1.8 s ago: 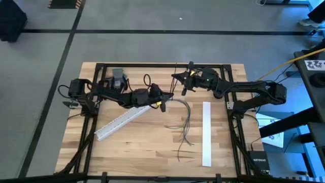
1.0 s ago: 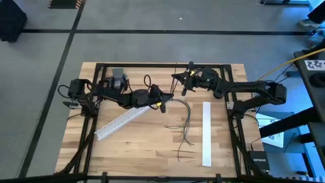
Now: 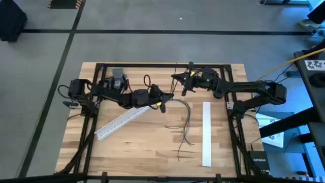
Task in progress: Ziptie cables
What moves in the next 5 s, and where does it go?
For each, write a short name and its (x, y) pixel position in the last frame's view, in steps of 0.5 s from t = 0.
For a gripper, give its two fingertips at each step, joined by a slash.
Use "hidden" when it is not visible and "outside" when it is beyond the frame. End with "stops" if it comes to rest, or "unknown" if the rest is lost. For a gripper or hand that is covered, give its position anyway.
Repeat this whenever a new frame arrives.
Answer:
left gripper: (174, 94)/(174, 96) (174, 94)/(174, 95) (174, 93)/(174, 94) (173, 91)/(173, 93) (172, 91)/(172, 93) (171, 96)/(171, 99) (166, 92)/(167, 96) (169, 93)/(170, 96) (174, 95)/(174, 98) (171, 90)/(171, 92) (168, 84)/(168, 86)
right gripper: (171, 75)/(171, 76) (171, 76)/(171, 77) (170, 79)/(170, 80) (169, 84)/(169, 86) (168, 87)/(168, 89) (169, 86)/(169, 88) (166, 94)/(166, 96) stops

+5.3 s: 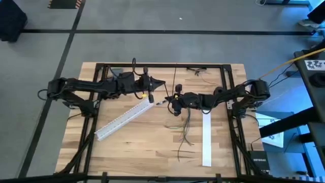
black zip tie: (172, 91) (172, 92) (172, 91) (173, 91) (172, 92) (171, 93) (183, 84) (182, 82) (183, 82) (183, 82) (178, 84)
left gripper: (166, 81)/(166, 83) (164, 84)/(164, 85) (164, 85)/(164, 86) (163, 85)/(163, 86) (163, 85)/(163, 87) (162, 86)/(162, 87) (164, 87)/(164, 89) (166, 88)/(166, 89) (166, 89)/(166, 90) (166, 89)/(166, 90) (169, 89)/(168, 92)
right gripper: (165, 97)/(165, 99) (165, 94)/(165, 97) (172, 92)/(172, 98) (175, 93)/(175, 102) (171, 94)/(170, 102) (166, 96)/(165, 103) (172, 93)/(171, 95) (169, 89)/(169, 91) (170, 90)/(170, 92) (169, 90)/(169, 92) (165, 93)/(165, 95)

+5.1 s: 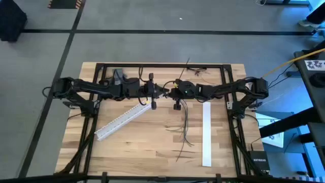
black zip tie: (177, 84) (174, 87) (171, 89) (168, 90) stops
left gripper: (170, 89)/(168, 93) (170, 90)/(169, 93) (171, 90)/(170, 93) (172, 90)/(170, 93) (171, 90)/(170, 93) (168, 83)/(167, 86) (165, 79)/(165, 81) (161, 88)/(161, 91) (161, 98)/(160, 103) (164, 99)/(163, 102) (164, 94)/(163, 97)
right gripper: (165, 94)/(165, 96) (165, 95)/(165, 98) (165, 97)/(165, 99) (165, 98)/(165, 100) (162, 99)/(162, 101) (161, 101)/(161, 103) (160, 102)/(160, 104) (160, 102)/(160, 104) (160, 102)/(160, 104) (160, 101)/(160, 103) (160, 98)/(160, 100)

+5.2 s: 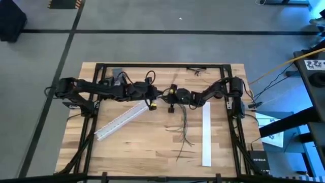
black zip tie: (169, 91) (169, 90) (170, 90) (171, 91) (170, 92) (170, 92) (169, 94) (168, 96) (168, 97) (170, 98) (175, 101)
white slotted cable duct: (125, 119) (125, 119) (125, 119) (125, 119) (125, 119) (125, 119) (125, 119) (124, 119) (124, 119) (130, 117) (137, 114)
left gripper: (164, 92)/(163, 95) (165, 94)/(164, 96) (164, 94)/(163, 96) (157, 96)/(156, 98) (149, 101)/(146, 105) (150, 104)/(148, 109) (149, 105)/(147, 111) (143, 107)/(144, 113) (141, 108)/(144, 113) (147, 110)/(149, 115) (153, 111)/(154, 117)
right gripper: (160, 97)/(160, 99) (162, 96)/(162, 99) (162, 96)/(162, 98) (166, 93)/(167, 98) (179, 90)/(177, 100) (175, 92)/(173, 99) (172, 94)/(170, 99) (170, 96)/(169, 98) (170, 96)/(169, 98) (172, 97)/(172, 99) (176, 99)/(176, 101)

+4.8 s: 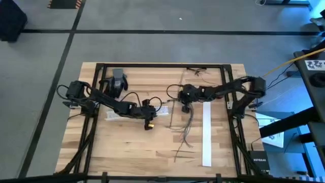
black zip tie: (175, 100) (176, 104) (168, 108) (153, 112) (139, 115) (136, 115) (137, 115) (138, 114) (138, 113) (137, 112) (140, 109)
grey cable bundle: (186, 121) (188, 123) (184, 124) (176, 124) (169, 124) stops
left gripper: (153, 110)/(154, 115) (153, 112)/(154, 119) (146, 113)/(146, 120) (134, 114)/(134, 121) (122, 114)/(121, 122) (124, 114)/(123, 122) (129, 114)/(128, 121) (134, 114)/(133, 121) (135, 114)/(134, 119) (135, 114)/(135, 118) (139, 116)/(139, 119)
right gripper: (175, 98)/(175, 100) (177, 101)/(177, 103) (169, 104)/(169, 106) (155, 107)/(155, 109) (141, 110)/(141, 112) (141, 109)/(141, 112) (145, 106)/(145, 110) (150, 103)/(150, 109) (154, 104)/(156, 111) (159, 105)/(162, 113) (160, 105)/(164, 114)

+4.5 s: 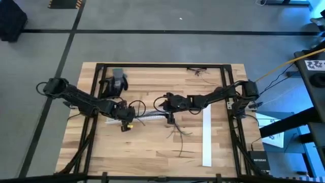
black zip tie: (137, 112) (140, 109) (143, 106) (145, 107) (147, 108) (146, 107) (145, 107) (145, 107) (145, 109) (145, 111) (145, 114)
white slotted cable duct: (137, 117) (139, 119) (141, 122) (141, 122) (141, 123) (141, 123) (141, 124) stops
left gripper: (135, 114)/(135, 118) (139, 116)/(139, 119) (144, 117)/(144, 120) (145, 118)/(145, 120) (146, 118)/(146, 120) (146, 118)/(146, 121) (146, 119)/(146, 122) stops
right gripper: (159, 105)/(162, 113) (160, 105)/(164, 114) (162, 106)/(165, 115) (162, 106)/(164, 115) (162, 107)/(163, 116) (159, 106)/(162, 115) (154, 115)/(159, 124) (151, 109)/(151, 120) (144, 113)/(149, 122) (145, 114)/(148, 119) (150, 116)/(151, 119)

